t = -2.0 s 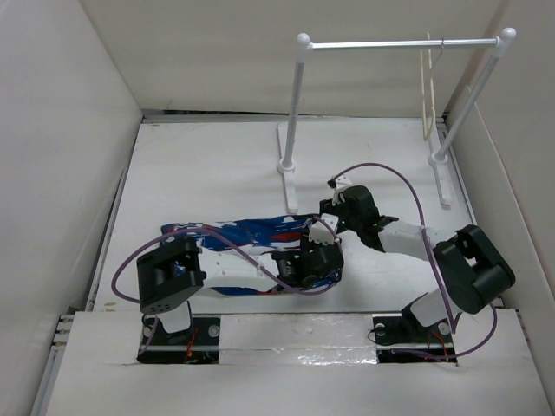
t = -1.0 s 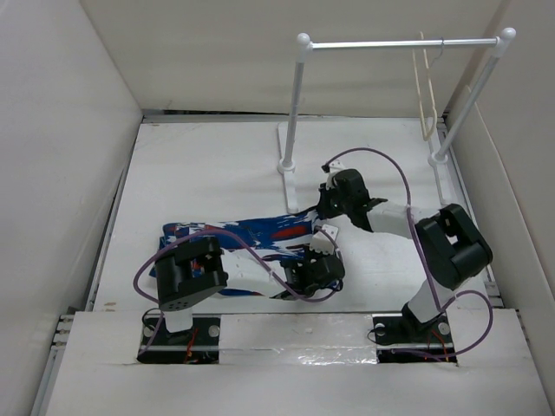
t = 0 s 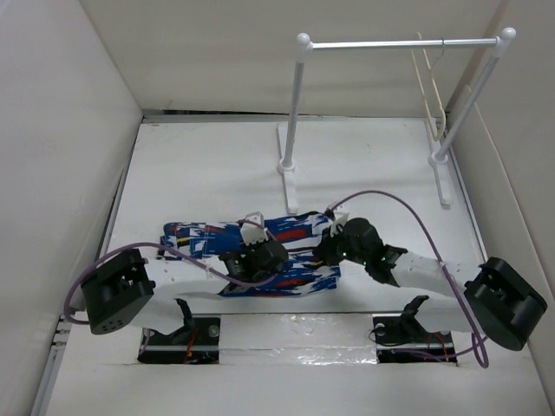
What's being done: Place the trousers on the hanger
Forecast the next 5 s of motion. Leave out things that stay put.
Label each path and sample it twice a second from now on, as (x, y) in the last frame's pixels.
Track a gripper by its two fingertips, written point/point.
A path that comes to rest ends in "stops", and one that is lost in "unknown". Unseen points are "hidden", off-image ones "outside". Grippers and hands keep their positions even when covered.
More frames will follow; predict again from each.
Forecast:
blue patterned trousers: (252, 256) (250, 257) (253, 240) stops
cream hanger: (429, 86) (428, 86) (429, 86) (429, 85) (429, 85) (428, 84) (432, 83) (425, 77) (407, 119) (361, 182) (346, 192)
robot's left gripper: (268, 253)/(278, 250) (256, 261)/(267, 255) (267, 227)/(278, 223) (283, 225)/(286, 225) (297, 223)/(299, 224) (297, 228)/(301, 229) (296, 226)/(300, 228) (294, 225)/(303, 229) (307, 218)/(320, 224) (346, 215)/(360, 219) (355, 206)/(369, 207)
robot's right gripper: (313, 250)/(313, 250) (321, 251)/(321, 251) (334, 221)/(334, 221) (408, 106)/(408, 106) (429, 87)/(463, 87) (433, 101)/(454, 101) (431, 113)/(432, 113) (433, 103)/(433, 103) (417, 149)/(417, 149) (370, 214)/(370, 214) (363, 216)/(363, 216)

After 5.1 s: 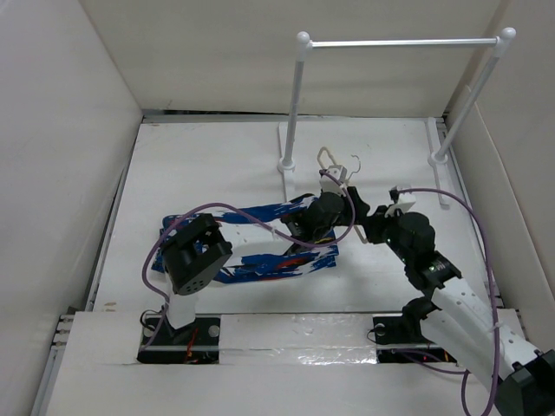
cream hanger: (345, 192) (347, 196) (351, 198) (360, 207) (367, 210) (368, 204) (369, 206) (367, 210) (357, 240) (344, 247) (331, 236)
robot's left gripper: (355, 206)/(368, 207) (366, 205)/(369, 205) (347, 224)/(350, 224) (354, 236)/(357, 236) (359, 239)/(362, 240) (355, 257)/(367, 262) (363, 252)/(374, 256) (362, 256)/(366, 257) (343, 267)/(346, 268) (332, 272)/(335, 272) (326, 261)/(329, 260)
robot's right gripper: (361, 217)/(361, 217) (359, 222)/(359, 222) (358, 226)/(363, 225) (346, 217)/(359, 216) (350, 213)/(350, 213) (360, 214)/(360, 214) (360, 216)/(360, 216) (356, 215)/(362, 216) (363, 224)/(366, 223) (350, 246)/(350, 246) (341, 248)/(342, 247)

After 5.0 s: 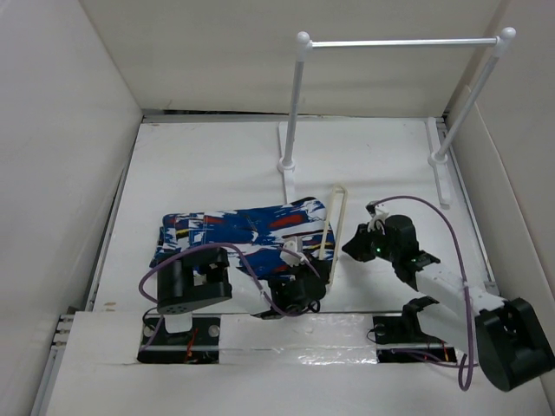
blue patterned trousers: (250, 243) (250, 243) (249, 243) (249, 243) (263, 238) (274, 237) (280, 237) (304, 230) (312, 231) (315, 233) (304, 242)
cream hanger: (331, 236) (331, 237) (328, 237) (328, 236) (333, 234) (337, 235) (339, 235) (337, 234) (317, 234) (313, 236) (301, 240)
robot's left gripper: (326, 261)/(329, 260) (330, 266)/(333, 265) (326, 265)/(329, 265) (325, 263)/(327, 263) (324, 261)/(327, 261) (329, 264)/(332, 263) (328, 264)/(331, 263) (325, 266)/(328, 265) (307, 264)/(310, 262) (304, 264)/(308, 262) (299, 274)/(302, 272)
robot's right gripper: (341, 247)/(342, 247) (330, 233)/(336, 231) (321, 234)/(329, 232) (322, 233)/(322, 233) (346, 232)/(346, 232) (358, 225)/(358, 225) (366, 223)/(366, 223) (388, 214)/(388, 214) (399, 218)/(399, 218) (402, 218)/(402, 218) (375, 201)/(385, 201)

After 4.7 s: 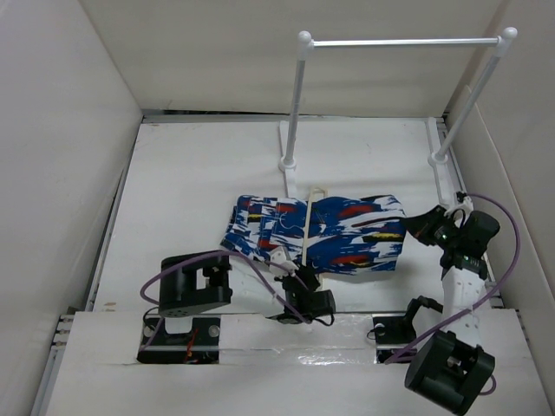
blue patterned trousers: (317, 233) (296, 248) (291, 248) (288, 248) (286, 240) (295, 219) (354, 178) (374, 144) (385, 121) (395, 110) (391, 116)
cream hanger: (311, 237) (295, 241) (291, 240) (289, 238) (291, 230) (307, 210) (356, 156) (381, 115) (392, 91) (400, 79) (402, 84)
robot's left gripper: (304, 269)/(308, 267) (293, 268)/(296, 267) (286, 266)/(289, 266) (286, 267)/(290, 267) (284, 258)/(291, 259) (267, 228)/(275, 228) (279, 227)/(291, 229) (290, 235)/(306, 240) (284, 235)/(299, 238) (287, 238)/(303, 241) (287, 241)/(303, 244)
robot's right gripper: (403, 218)/(403, 218) (346, 207)/(346, 207) (283, 245)/(294, 242) (279, 244)/(283, 244) (279, 235)/(281, 235) (301, 214)/(302, 215) (350, 163)/(351, 164) (382, 103)/(382, 105) (381, 95)/(381, 97) (398, 70)/(398, 72) (399, 83)/(399, 85)

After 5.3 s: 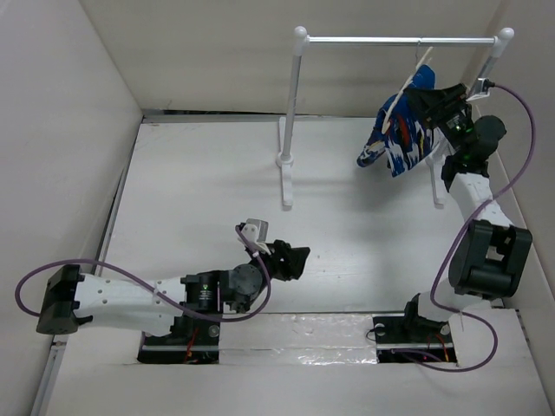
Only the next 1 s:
blue patterned trousers: (401, 124) (392, 114) (408, 120)
cream hanger: (408, 88) (397, 84) (406, 87)
robot's left gripper: (290, 244)/(308, 248) (304, 241)/(324, 245) (289, 246)/(308, 248)
robot's right gripper: (406, 88)/(408, 98) (384, 161)/(387, 159) (351, 242)/(361, 236)

